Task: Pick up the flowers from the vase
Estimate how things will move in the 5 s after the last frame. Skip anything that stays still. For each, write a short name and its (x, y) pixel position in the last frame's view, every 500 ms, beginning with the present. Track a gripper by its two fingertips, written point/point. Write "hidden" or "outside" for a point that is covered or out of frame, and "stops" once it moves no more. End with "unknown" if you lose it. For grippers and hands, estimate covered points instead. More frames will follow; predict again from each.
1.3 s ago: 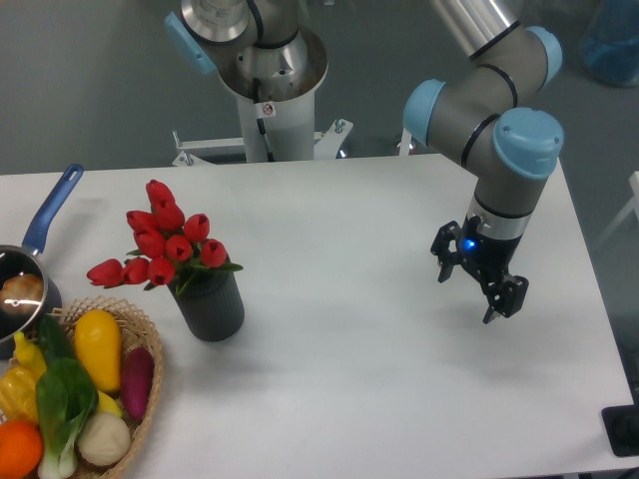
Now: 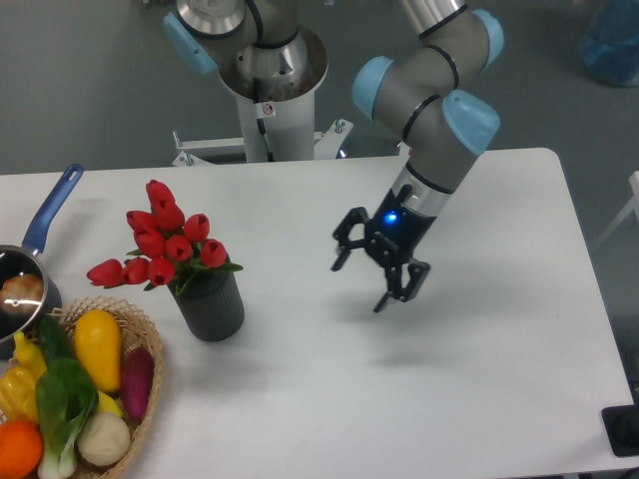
red tulip bouquet: (169, 246) (169, 246) (169, 246) (167, 248) (164, 250) (163, 255) (162, 265) (152, 238) (142, 205) (146, 177) (223, 186)
dark gray ribbed vase: (206, 294) (206, 294) (206, 294) (206, 294) (206, 294) (204, 294) (199, 292) (197, 283) (196, 278) stops
gripper: (380, 304)/(341, 267) (318, 296)/(279, 255) (262, 266)/(227, 220) (225, 269)/(193, 219) (213, 283)/(184, 232) (194, 279)/(181, 257) (190, 269)/(190, 269) (180, 253)/(180, 253) (168, 215)/(168, 215) (163, 197)/(163, 197) (219, 174)/(219, 174)

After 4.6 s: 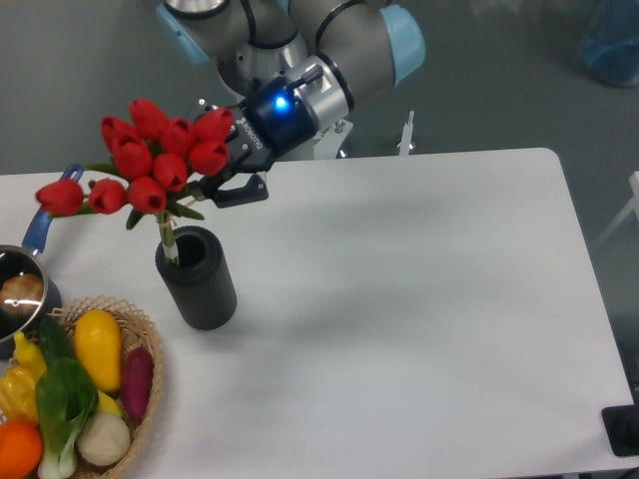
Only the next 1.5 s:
red tulip bouquet: (147, 174) (233, 187) (319, 201) (359, 210)
gripper: (163, 194)/(163, 194) (229, 174)/(229, 174) (346, 201)/(346, 201) (382, 243)/(382, 243)

